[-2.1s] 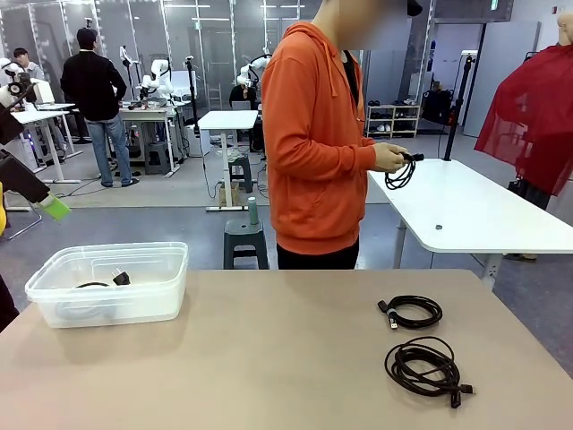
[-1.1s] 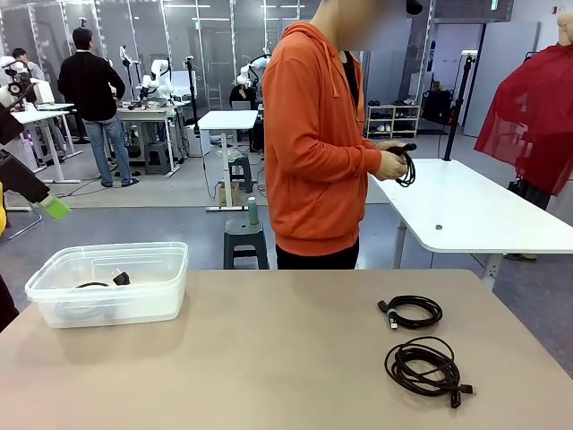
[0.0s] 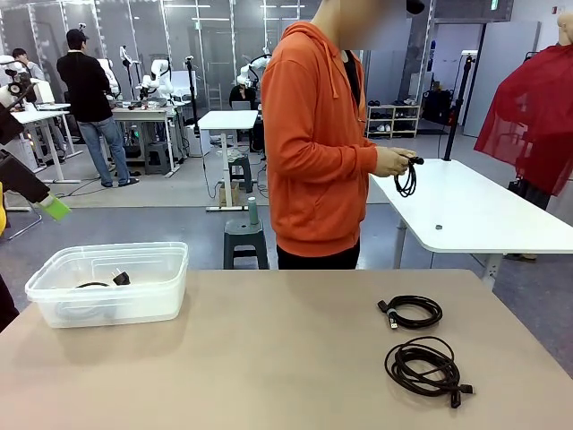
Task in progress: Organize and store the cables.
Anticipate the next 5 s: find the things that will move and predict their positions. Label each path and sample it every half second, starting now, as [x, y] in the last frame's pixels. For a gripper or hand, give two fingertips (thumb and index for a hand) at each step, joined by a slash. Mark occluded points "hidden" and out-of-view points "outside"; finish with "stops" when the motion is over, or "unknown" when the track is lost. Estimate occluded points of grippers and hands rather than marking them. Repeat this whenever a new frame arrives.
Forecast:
black power cord with plug: [406, 175] [389, 177] [388, 170] [387, 162] [386, 154] [387, 152] [385, 152] [385, 154] [387, 157] [388, 162] [389, 168]
hand on the left: [407, 158]/[409, 163] [404, 150]/[409, 159] [401, 143]/[407, 151] [399, 136]/[404, 144] [397, 129]/[402, 136] [399, 127]/[403, 134] [399, 128]/[403, 135] [400, 130]/[404, 136] [403, 134]/[407, 141] [407, 141]/[411, 148] [411, 148]/[415, 155]
hand on the right: [402, 150]/[415, 154] [396, 149]/[403, 156] [393, 143]/[400, 149] [390, 137]/[398, 142] [388, 132]/[396, 135] [389, 130]/[397, 134] [389, 130]/[397, 134] [392, 130]/[400, 133] [396, 134]/[405, 136] [400, 140]/[410, 144] [405, 146]/[415, 151]

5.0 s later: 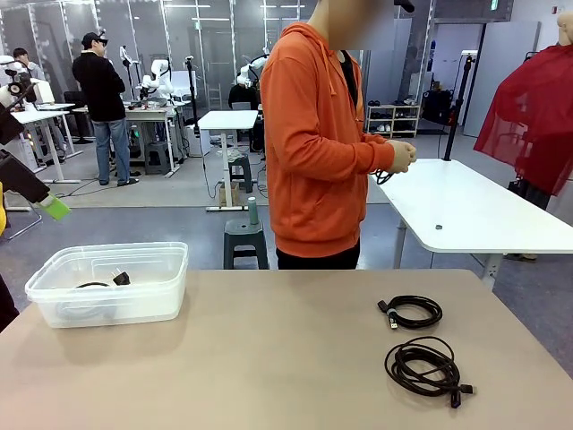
black power cord with plug: [389, 168] [388, 172] [387, 176] [387, 181] [366, 192] [341, 209] [323, 246] [311, 300] [309, 318] stops
hand on the left: [411, 148]/[415, 155] [404, 159]/[404, 166] [397, 170]/[394, 177] [389, 181]/[383, 188] [353, 187]/[349, 195] [326, 209]/[321, 215] [307, 245]/[303, 253] [296, 300]/[289, 308] [294, 322]/[288, 332] outside outside
hand on the right: [405, 146]/[415, 151] [401, 154]/[411, 160] [398, 162]/[408, 169] [394, 169]/[405, 177] [374, 182]/[386, 191] [355, 196]/[364, 205] [357, 214]/[359, 224] [367, 233]/[365, 243] [361, 237]/[362, 246] [359, 240]/[360, 248] [360, 243]/[362, 251]

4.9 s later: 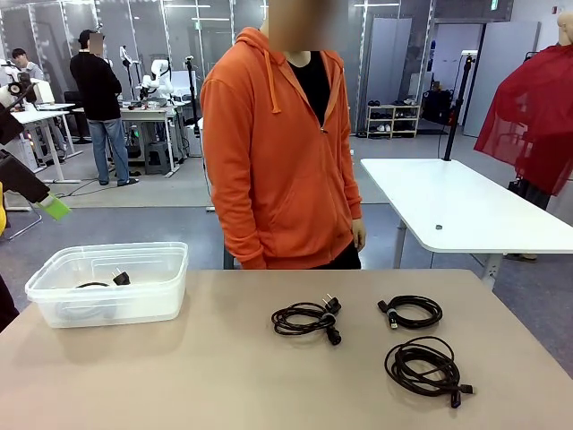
hand on the left: outside [290, 270]/[286, 277] [302, 251]/[297, 256] [292, 249]/[287, 254] [261, 250]/[256, 255] [237, 250]/[232, 256] [243, 251]/[238, 256] [255, 253]/[250, 258] [263, 254]/[259, 260] stops
hand on the right: [356, 242]/[358, 250] [375, 246]/[375, 255] [386, 249]/[385, 257] [376, 254]/[376, 262] [348, 255]/[350, 263] [327, 256]/[329, 263] [331, 256]/[333, 262] [347, 257]/[349, 263] [357, 257]/[359, 263] outside outside
robot's right gripper: outside outside outside outside outside [563, 229]/[541, 239] [477, 250]/[441, 253] [410, 263]/[367, 265] [387, 274]/[344, 271] [388, 275]/[345, 272] [369, 287]/[329, 283]

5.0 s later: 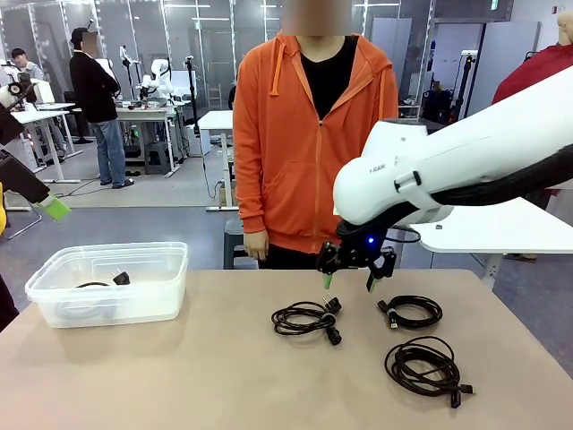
black power cord with plug: [308, 320] [308, 320] [308, 320] [308, 320] [308, 320] [304, 321] [301, 312] [280, 305] [245, 308] [228, 323] [231, 330]
robot's right gripper: [369, 287]/[329, 283] [352, 311]/[313, 307] [354, 323]/[316, 318] [349, 325]/[313, 318] [330, 325]/[325, 324] [331, 325]/[321, 324] [329, 314]/[321, 313] [315, 295]/[306, 294] [275, 303]/[266, 303] [254, 318]/[245, 317] [260, 323]/[239, 321]

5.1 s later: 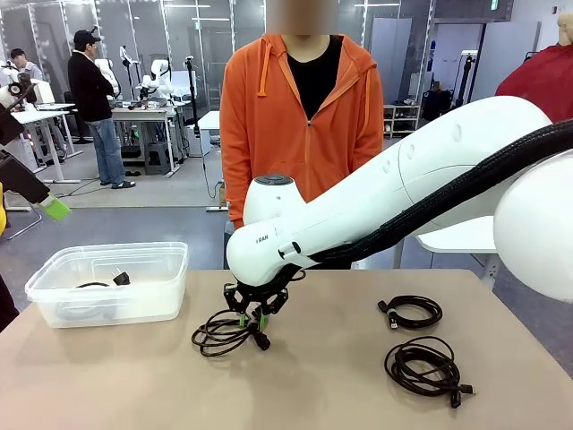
large loosely coiled black cable: [425, 370] [425, 370] [425, 370] [425, 370] [425, 370] [425, 370] [425, 370] [425, 370] [425, 371] [407, 343] [389, 288]
hand on the left: outside outside outside [249, 256]/[244, 262] [244, 258]/[240, 263] [235, 257]/[230, 263] [246, 260]/[242, 266] [267, 261]/[263, 267] [276, 246]/[271, 252] [280, 244]/[275, 249] [286, 250]/[280, 255]
hand on the right: outside outside [344, 256]/[346, 262] [342, 254]/[344, 262] [333, 254]/[336, 260] [326, 253]/[329, 260] [339, 256]/[341, 263] [362, 247]/[368, 256] [391, 320]/[405, 339] [388, 315]/[403, 334] [375, 267]/[391, 281]
robot's left gripper: [60, 214]/[43, 198] [60, 214]/[43, 198] [60, 214]/[43, 198] [60, 214]/[43, 198] [60, 214]/[43, 198] [60, 214]/[43, 198] [70, 217]/[53, 202] [156, 215]/[130, 215] [210, 232]/[179, 236] [231, 237]/[200, 242] [240, 250]/[209, 254]
robot's right gripper: [263, 323]/[236, 320] [267, 320]/[234, 316] [273, 312]/[234, 308] [294, 281]/[254, 281] [345, 261]/[309, 260] [372, 246]/[339, 248] [415, 235]/[389, 243] [456, 245]/[436, 260] [476, 247]/[460, 265] [545, 245]/[526, 268] outside/[560, 267]

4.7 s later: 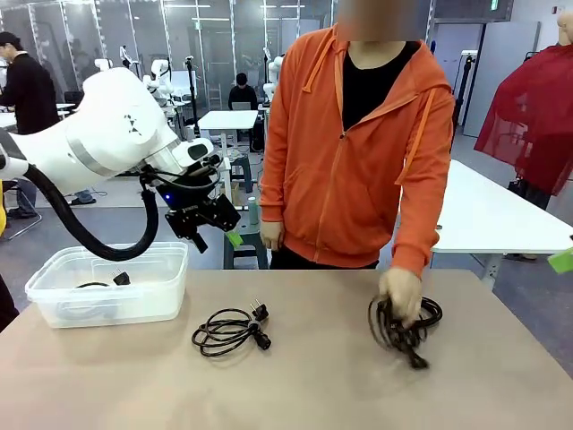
large loosely coiled black cable: [398, 328] [383, 261] [368, 193] [356, 184] [344, 184] [341, 177] [358, 172] [376, 166] [385, 161] [389, 159] [389, 158]
hand on the left: [282, 245]/[277, 250] [288, 254]/[282, 259] [295, 262]/[288, 268] [321, 222]/[317, 229] [333, 190]/[332, 197] [345, 180]/[339, 188] [369, 165]/[367, 173] [390, 156]/[390, 164] [402, 153]/[403, 160] [410, 147]/[411, 155] [413, 145]/[414, 152]
hand on the right: [383, 303]/[397, 321] [369, 243]/[386, 255] [355, 183]/[375, 189] [343, 175]/[358, 180] [330, 175]/[340, 178] [342, 170]/[353, 180] [363, 160]/[372, 168] [382, 152]/[391, 159] [394, 149]/[401, 155] [399, 144]/[407, 149] [401, 142]/[409, 147]
robot's left gripper: [235, 241]/[205, 246] [240, 251]/[210, 255] [240, 251]/[208, 256] [259, 267]/[223, 279] [265, 284]/[226, 292] [270, 282]/[230, 291] [272, 295]/[233, 302] [271, 309]/[233, 315] [270, 314]/[231, 320] [270, 316]/[232, 322] [272, 323]/[234, 329]

